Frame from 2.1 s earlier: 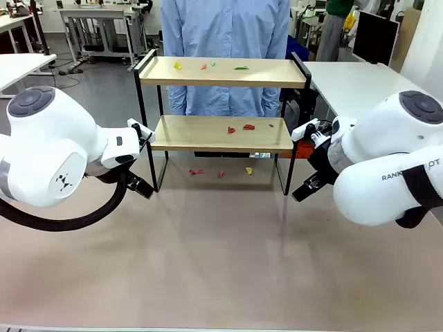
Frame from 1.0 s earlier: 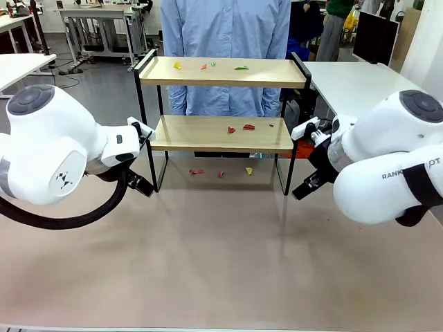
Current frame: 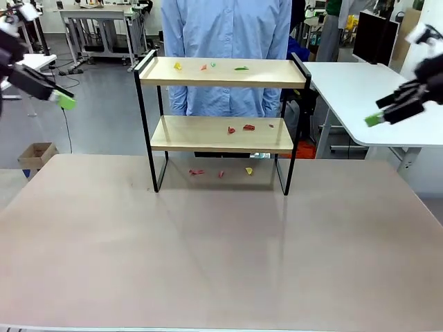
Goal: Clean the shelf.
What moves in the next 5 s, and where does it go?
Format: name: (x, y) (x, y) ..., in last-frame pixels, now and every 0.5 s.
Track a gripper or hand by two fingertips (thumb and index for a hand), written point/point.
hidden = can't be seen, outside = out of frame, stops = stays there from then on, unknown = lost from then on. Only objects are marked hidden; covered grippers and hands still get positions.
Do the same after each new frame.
teal microfiber duster: hidden hidden hidden hidden hidden hidden hidden hidden (282, 118) (326, 77) (326, 79)
hand on the right: outside outside outside outside outside outside outside outside (291, 122)/(287, 131) (339, 82)/(327, 95) (339, 84)/(326, 98)
robot's left gripper: (78, 108)/(76, 99) (58, 125)/(63, 115) (54, 120)/(60, 109) (51, 118)/(54, 110) (47, 119)/(53, 108) (54, 130)/(61, 114) (61, 133)/(69, 117) stops
robot's right gripper: (373, 107)/(361, 122) (387, 116)/(386, 130) (390, 117)/(388, 131) (397, 114)/(399, 127) (392, 127)/(401, 142) (385, 130)/(395, 144) stops

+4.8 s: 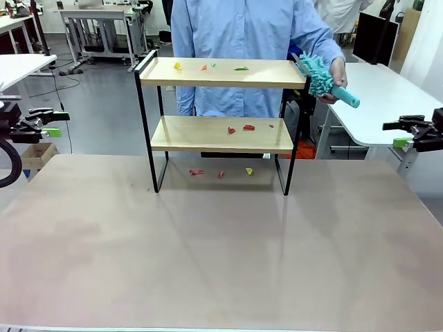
robot's right gripper: (382, 129)/(393, 142) (382, 129)/(393, 142) (388, 119)/(396, 132) (400, 58)/(394, 65) (375, 53)/(354, 61) (376, 54)/(354, 62) (376, 62)/(351, 69) (367, 81)/(341, 86) (361, 93)/(335, 98) (347, 101)/(338, 102) (348, 95)/(341, 96)

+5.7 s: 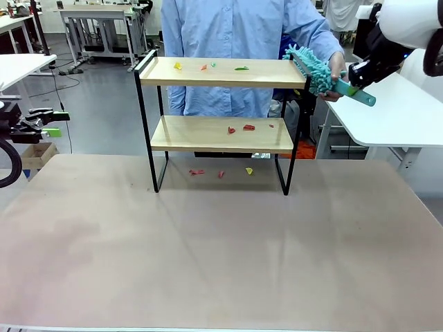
teal microfiber duster: (328, 75) (328, 76) (328, 76) (332, 90) (359, 116) (384, 152) (370, 187) (341, 211) (335, 212) stops
hand on the right: (335, 80)/(327, 98) (335, 81)/(327, 98) (334, 80)/(327, 98) (345, 75)/(338, 107) outside outside outside outside outside outside outside
robot's right gripper: (352, 95)/(349, 95) (352, 95)/(348, 95) (352, 95)/(348, 95) (355, 98)/(352, 98) (394, 111)/(391, 112) outside outside (404, 178)/(407, 180) (395, 179)/(398, 180) stops

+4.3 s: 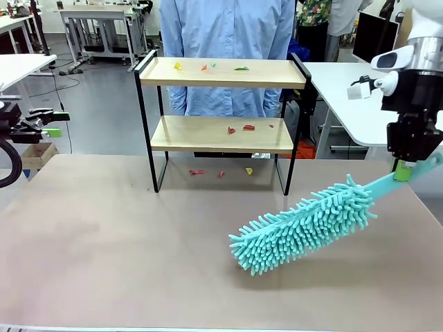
teal microfiber duster: (336, 214) (336, 214) (336, 214) (336, 214) (320, 192) (299, 165) (266, 138) (249, 133) (233, 128) (217, 123) (200, 110)
hand on the left: outside (210, 106)/(206, 114) (209, 112)/(205, 120) (209, 115)/(204, 122) (210, 105)/(206, 110) (211, 95)/(208, 99) outside outside outside outside outside
robot's right gripper: (396, 179)/(399, 181) (396, 179)/(399, 181) (396, 179)/(399, 181) (396, 179)/(399, 181) (394, 178)/(397, 180) (360, 147)/(361, 147) (308, 143)/(304, 143) (296, 146)/(292, 146) (274, 136)/(268, 137) (236, 145)/(231, 146) (214, 125)/(209, 125)

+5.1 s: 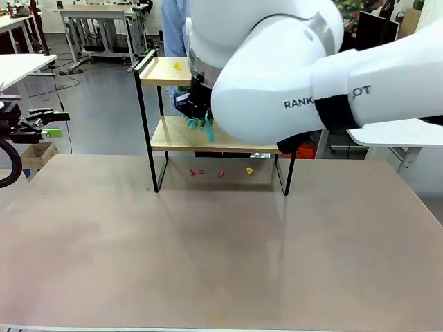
teal microfiber duster: (196, 107) (183, 114) (178, 120) (184, 121) (223, 130) (262, 126) (287, 124) (283, 120) (272, 110) (262, 137) (292, 179)
robot's right gripper: (209, 124)/(203, 124) (190, 133)/(185, 133) (182, 146)/(177, 145) (186, 146)/(182, 146) (224, 156)/(219, 155) (266, 153)/(261, 152) (300, 148)/(295, 147) (295, 142)/(290, 142) (292, 118)/(287, 118) (299, 144)/(295, 145) (342, 178)/(341, 180)

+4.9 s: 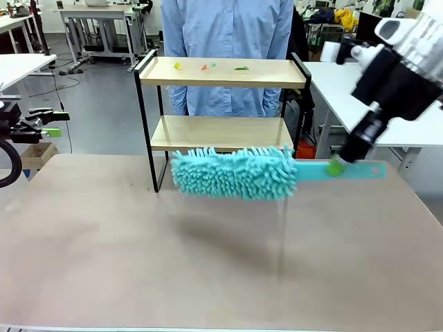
teal microfiber duster: (278, 173) (348, 204) (378, 217) (377, 218) (377, 219) (377, 219) (377, 219) (377, 219) (371, 192) (363, 158) (274, 33)
hand on the left: outside outside outside outside (217, 124)/(215, 134) (254, 59)/(249, 66) (262, 48)/(258, 53) (261, 55)/(259, 59) (261, 55)/(259, 60) (261, 54)/(259, 59) outside
robot's right gripper: (328, 169)/(327, 171) (427, 194)/(427, 198) outside outside outside outside outside outside outside outside (359, 7)/(353, 6)

